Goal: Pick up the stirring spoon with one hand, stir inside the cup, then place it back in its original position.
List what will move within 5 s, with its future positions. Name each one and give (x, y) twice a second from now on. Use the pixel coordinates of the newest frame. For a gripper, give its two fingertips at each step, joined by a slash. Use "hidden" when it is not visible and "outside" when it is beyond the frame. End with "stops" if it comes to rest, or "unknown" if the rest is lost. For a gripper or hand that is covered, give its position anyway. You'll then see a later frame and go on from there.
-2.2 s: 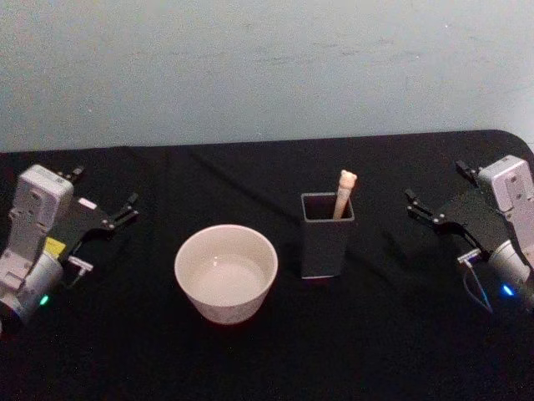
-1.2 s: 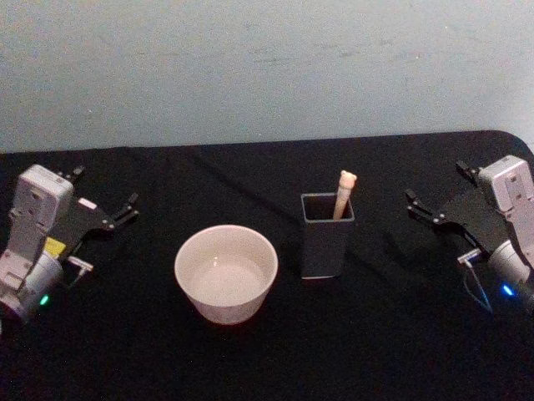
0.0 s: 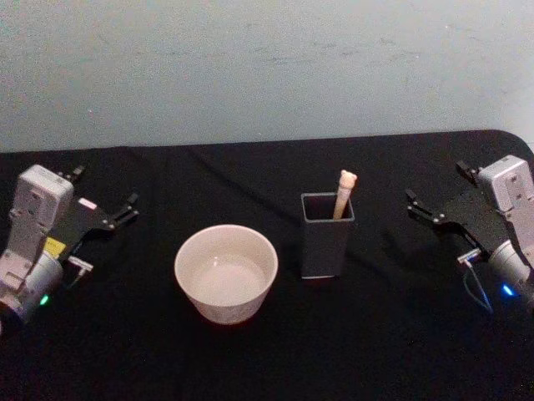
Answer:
metal spoon with cream handle: (338, 214) (338, 214) (338, 214) (338, 214) (338, 214) (338, 214) (338, 214) (338, 214) (338, 214) (337, 209) (337, 185)
robot's right gripper: (413, 194)/(460, 167) (410, 194)/(457, 167) (385, 197)/(428, 170) (364, 206)/(399, 180) (340, 194)/(374, 169) (325, 195)/(357, 168) (323, 195)/(356, 168) (328, 190)/(350, 171) (337, 184)/(345, 178) (335, 182)/(343, 176) (339, 153)/(347, 145)

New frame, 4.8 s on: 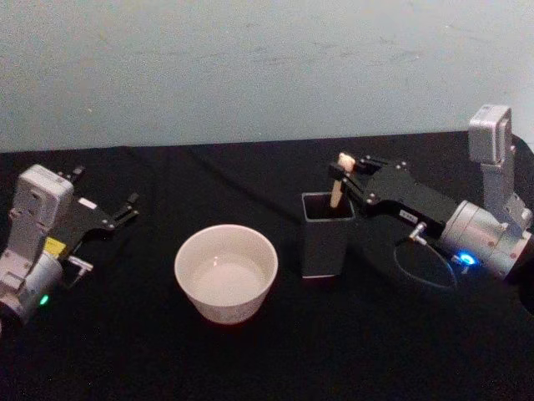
metal spoon with cream handle: (335, 200) (339, 162) (328, 138) (273, 170) (244, 212) (233, 223) (228, 232) (241, 236) (243, 256) (229, 242) (235, 231)
robot's right gripper: (336, 167)/(344, 159) (346, 127)/(355, 119) (338, 100)/(347, 92) (278, 134)/(285, 124) (244, 181)/(251, 170) (227, 202)/(233, 191) (222, 207)/(227, 196) (240, 207)/(246, 196) (239, 236)/(244, 224) (215, 227)/(221, 215) (232, 199)/(238, 189)

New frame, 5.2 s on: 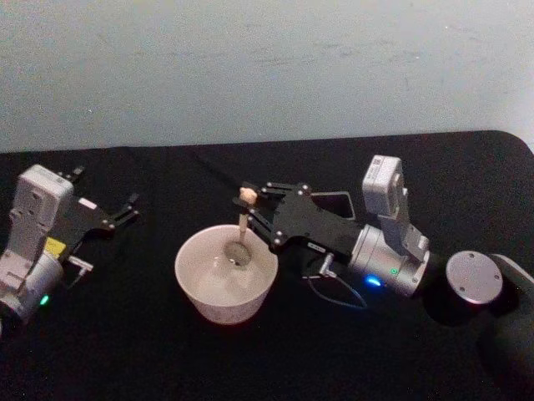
metal spoon with cream handle: (242, 227) (252, 244) (241, 256) (234, 239) (249, 225) (254, 242) (233, 259) (225, 236) (239, 224) (249, 239) (247, 255)
robot's right gripper: (238, 200)/(244, 189) (254, 215)/(260, 204) (235, 239)/(241, 227) (227, 207)/(234, 196) (247, 196)/(253, 186) (257, 213)/(263, 202) (228, 237)/(234, 225) (220, 203)/(227, 192) (235, 193)/(242, 183) (251, 206)/(258, 195) (234, 242)/(240, 231)

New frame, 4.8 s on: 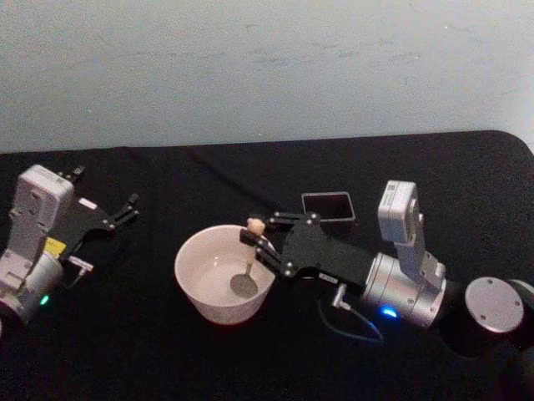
metal spoon with cream handle: (249, 259) (244, 248) (239, 237) (245, 216) (266, 181) (302, 146) (335, 152) (339, 170) (336, 196) (333, 202) (330, 207)
robot's right gripper: (246, 230)/(252, 219) (218, 234)/(224, 222) (223, 203)/(230, 193) (234, 200)/(241, 189) (254, 162)/(261, 151) (310, 112)/(318, 100) (342, 120)/(350, 109) (344, 138)/(351, 127) (337, 163)/(345, 153) (327, 181)/(335, 172) (323, 184)/(331, 175)

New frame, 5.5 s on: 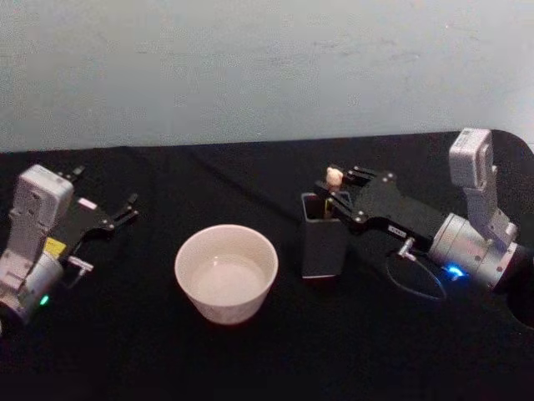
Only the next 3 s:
robot's right gripper: (321, 184)/(332, 172) (313, 193)/(339, 162) (312, 179)/(346, 140) (367, 95)/(416, 69) (361, 163)/(405, 141) (357, 171)/(400, 149) (357, 170)/(400, 148)

